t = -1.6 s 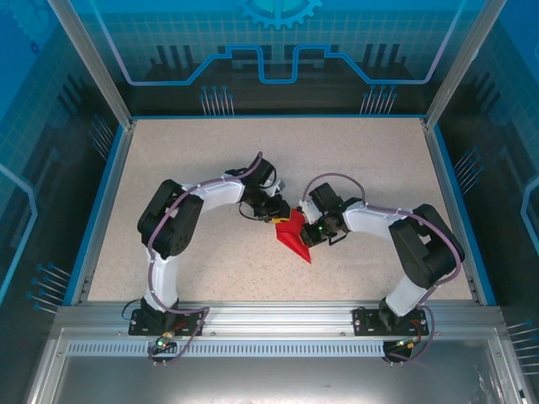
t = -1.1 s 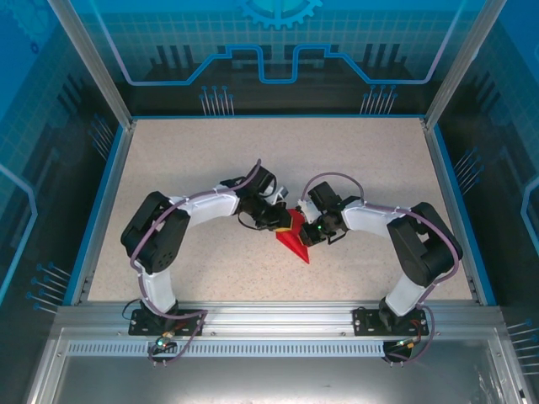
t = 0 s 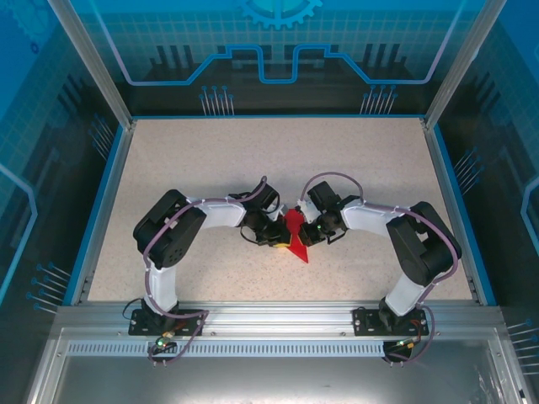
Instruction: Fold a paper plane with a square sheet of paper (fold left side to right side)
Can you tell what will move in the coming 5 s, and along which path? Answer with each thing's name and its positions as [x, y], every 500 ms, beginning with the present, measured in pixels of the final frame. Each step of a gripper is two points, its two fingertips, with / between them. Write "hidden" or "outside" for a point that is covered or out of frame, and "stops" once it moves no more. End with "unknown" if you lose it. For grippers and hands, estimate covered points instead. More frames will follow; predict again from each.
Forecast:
robot's left gripper: [288, 242]/[289, 242] [288, 242]/[288, 242] [288, 242]/[288, 242] [288, 242]/[288, 242] [288, 242]/[289, 242] [288, 242]/[289, 242] [287, 242]/[289, 241] [296, 247]/[297, 247] [298, 254]/[299, 254] [294, 249]/[294, 249] [276, 236]/[276, 236]
robot's right gripper: [302, 239]/[302, 239] [301, 228]/[307, 226] [297, 256]/[301, 256] [300, 259]/[303, 259] [305, 261]/[306, 261] [307, 258]/[307, 258] stops

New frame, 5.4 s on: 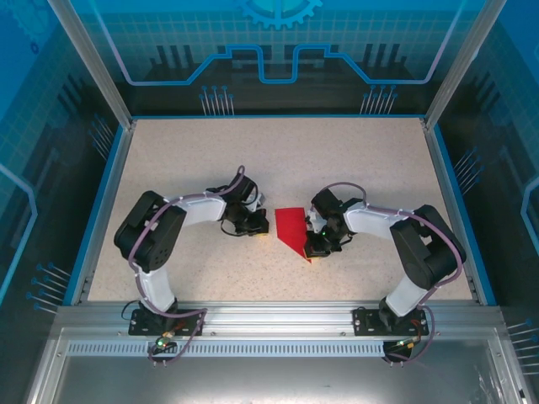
robot's left gripper: [266, 230]/[266, 230] [286, 239]/[286, 239] [288, 239]/[289, 239] [288, 239]/[288, 239] [288, 239]/[289, 239] [284, 232]/[291, 231] [265, 228]/[277, 223] [275, 235]/[287, 229] [280, 233]/[290, 228] [287, 229]/[291, 227] [289, 224]/[294, 222]
robot's right gripper: [309, 256]/[309, 256] [308, 256]/[308, 256] [308, 255]/[308, 255] [304, 255]/[304, 255] [312, 261]/[312, 261] [311, 245]/[318, 244] [297, 234]/[308, 232] [303, 230]/[306, 230] [306, 231]/[306, 230] [309, 225]/[319, 223] [298, 246]/[307, 241]

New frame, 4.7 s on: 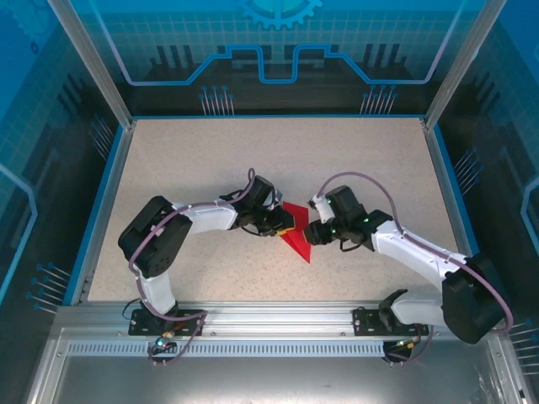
robot's left gripper: [289, 226]/[293, 223] [289, 225]/[293, 223] [288, 226]/[293, 224] [277, 227]/[289, 222] [268, 212]/[277, 207] [280, 231]/[286, 229] [287, 231]/[294, 229] [290, 231]/[298, 228] stops
robot's right gripper: [306, 230]/[316, 227] [296, 250]/[305, 244] [297, 248]/[304, 244] [299, 246]/[300, 245] [301, 251]/[301, 251] [305, 249]/[305, 249] [305, 251]/[305, 251] [307, 251]/[307, 251] [307, 251]/[307, 251] [307, 251]/[308, 251] [307, 241]/[313, 242]

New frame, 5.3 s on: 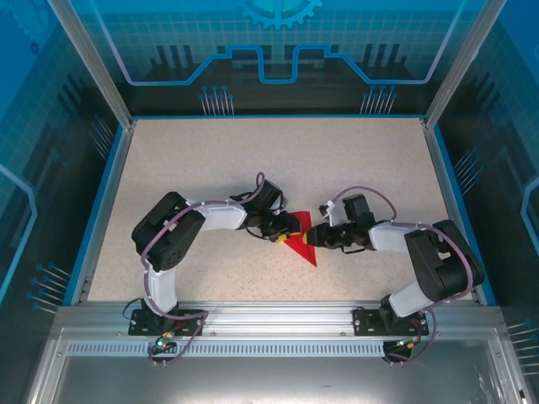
robot's left gripper: [289, 233]/[298, 229] [289, 233]/[298, 229] [289, 233]/[298, 229] [289, 233]/[298, 229] [289, 233]/[298, 229] [289, 233]/[298, 229] [289, 233]/[298, 229] [288, 233]/[298, 229] [301, 221]/[306, 219] [302, 227]/[306, 225] [301, 228]/[305, 227]

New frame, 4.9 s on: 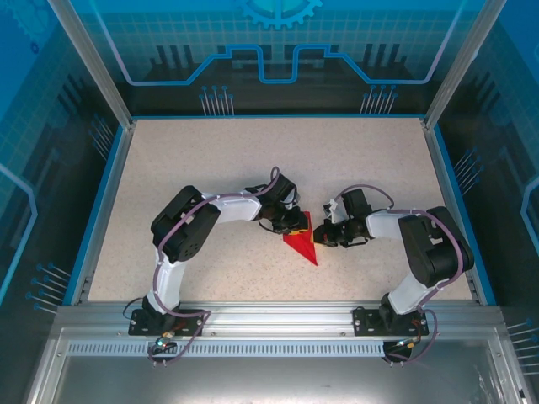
robot's right gripper: [313, 240]/[313, 240] [314, 232]/[318, 233] [308, 248]/[310, 249] [309, 252]/[311, 252] [310, 252]/[312, 252] [307, 255]/[310, 255] [310, 256]/[312, 257] [310, 257]/[312, 258] [310, 258]/[312, 259] [312, 261]/[314, 262] [315, 266]/[317, 266]

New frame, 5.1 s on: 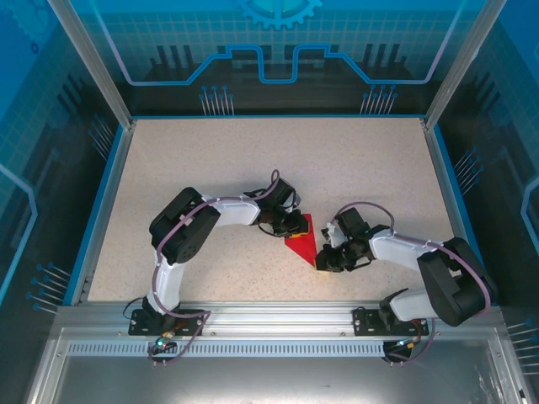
robot's left gripper: [302, 230]/[306, 229] [302, 230]/[306, 229] [302, 230]/[306, 229] [299, 230]/[304, 228] [301, 234]/[304, 234] [306, 241]/[309, 241] [304, 240]/[306, 240] [289, 225]/[292, 225] [279, 215]/[282, 215] [298, 227]/[301, 227] [299, 223]/[302, 223]
robot's right gripper: [316, 267]/[318, 268] [317, 261]/[318, 261] [311, 255]/[312, 255] stops

